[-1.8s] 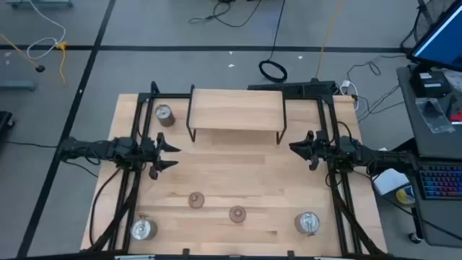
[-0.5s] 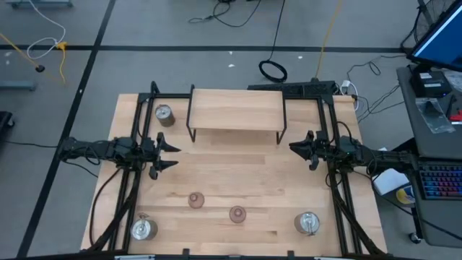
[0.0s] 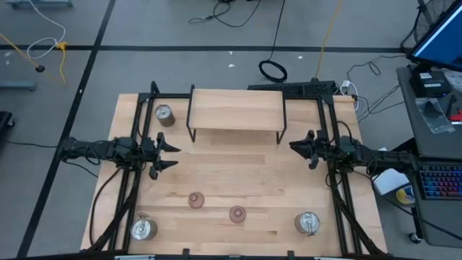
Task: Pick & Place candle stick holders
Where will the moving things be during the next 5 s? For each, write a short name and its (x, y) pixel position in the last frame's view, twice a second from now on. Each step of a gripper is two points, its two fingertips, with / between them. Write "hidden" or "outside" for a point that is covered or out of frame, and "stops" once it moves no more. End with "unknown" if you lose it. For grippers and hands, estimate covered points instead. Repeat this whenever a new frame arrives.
robot's left gripper: (181, 151)/(179, 163) (180, 150)/(179, 163) (180, 149)/(178, 161) (176, 145)/(175, 157) stops
robot's right gripper: (289, 145)/(289, 144) (303, 123)/(302, 122) (308, 120)/(307, 119) (308, 117)/(308, 115) (301, 130)/(303, 128) (317, 134)/(319, 132) (317, 134)/(324, 129) (314, 132)/(325, 126) (317, 141)/(327, 135) (314, 142)/(324, 137) (312, 143)/(322, 138)

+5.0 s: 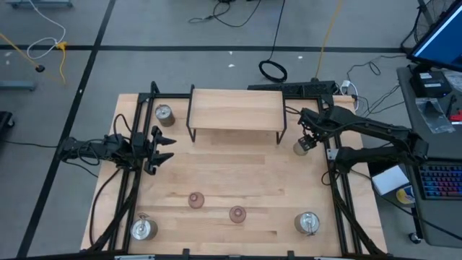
pale green glass candlestick holder: (302, 147) (302, 147) (302, 147) (302, 147) (302, 147) (302, 147) (303, 145) (305, 144) (301, 152) (287, 149) (276, 131)
robot's right gripper: (312, 143)/(322, 138) (313, 143)/(322, 138) (305, 142)/(315, 138) (306, 143)/(316, 139) (306, 142)/(312, 140) (308, 141)/(309, 141) (309, 140)/(310, 139) (313, 142)/(313, 142) (308, 146)/(308, 146) (297, 145)/(298, 145) (286, 116)/(286, 115)

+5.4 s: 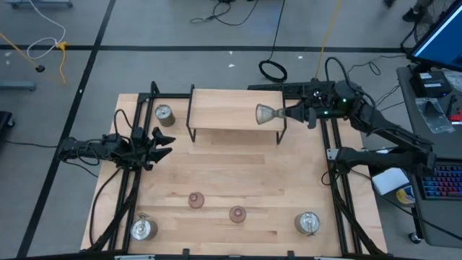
pale green glass candlestick holder: (269, 114) (268, 105) (269, 98) (269, 95) (268, 95) (271, 96) stops
robot's right gripper: (281, 111)/(281, 110) (279, 105)/(279, 105) (280, 93)/(280, 92) (271, 96)/(271, 95) (276, 91)/(277, 91) stops

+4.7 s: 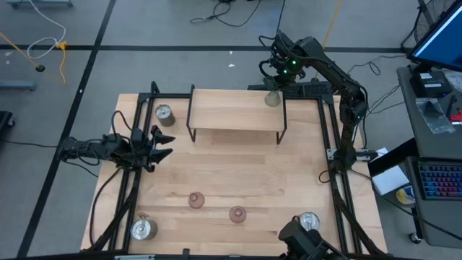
robot's left gripper: (175, 139)/(173, 150) (175, 139)/(173, 150) (175, 139)/(173, 150) (175, 139)/(173, 150) (176, 140)/(172, 149) (173, 138)/(168, 145) (171, 133)/(167, 140) (177, 132)/(175, 139) (189, 139)/(190, 146) (193, 163)/(197, 169) (185, 193)/(193, 198)
robot's right gripper: (274, 91)/(278, 89) (274, 89)/(278, 88) (278, 85)/(282, 84) (295, 90)/(299, 88) (310, 97)/(311, 96) (329, 96)/(329, 96) (321, 99)/(321, 99) (311, 108)/(311, 108) (307, 116)/(307, 116) (303, 121)/(303, 121) (299, 124)/(299, 124)

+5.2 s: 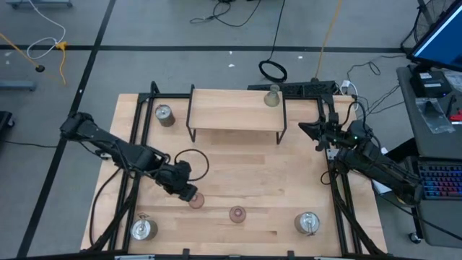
pink glass candlestick holder: (196, 200) (196, 200) (196, 200) (196, 201) (197, 204) (200, 202) (204, 198) (228, 170) (238, 134) (245, 123) (249, 114)
robot's left gripper: (183, 194)/(192, 198) (182, 193)/(191, 198) (184, 190)/(193, 195) (184, 191)/(193, 196) (185, 195)/(193, 202) (191, 200)/(192, 201) (199, 192)/(200, 193) (221, 164)/(221, 164) (229, 132)/(230, 132) (236, 118)/(237, 119) (240, 108)/(241, 109)
robot's right gripper: (299, 124)/(299, 124) (299, 125)/(299, 125) (299, 125)/(299, 125) (299, 125)/(299, 125) (299, 125)/(299, 125) (299, 125)/(299, 125) (300, 125)/(300, 125) (299, 129)/(299, 129) (281, 133)/(281, 133) (265, 123)/(265, 122) (256, 118)/(258, 108)

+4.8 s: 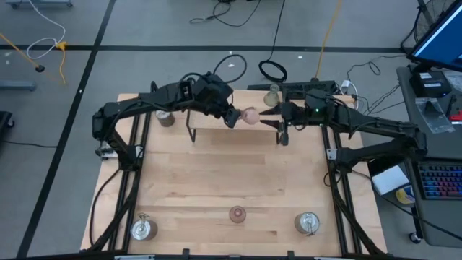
pink glass candlestick holder: (248, 116) (250, 110) (252, 110) (253, 112) (253, 113) (253, 113) (254, 114) (254, 116) (255, 114) (257, 109) (258, 104)
robot's left gripper: (239, 112)/(240, 113) (240, 107)/(241, 108) (243, 108)/(244, 108) (245, 111)/(246, 112) (245, 111)/(246, 112) (246, 109)/(248, 111) (246, 110)/(248, 112) (244, 111)/(246, 114) (241, 108)/(243, 111) (231, 112)/(233, 115) (216, 113)/(218, 116)
robot's right gripper: (259, 120)/(260, 114) (250, 118)/(253, 105) (243, 119)/(247, 105) (241, 115)/(244, 104) (242, 114)/(244, 106) (242, 113)/(244, 106) (243, 114)/(245, 107) (244, 115)/(246, 108) (247, 113)/(250, 106) (249, 101)/(253, 96) (251, 95)/(256, 91)

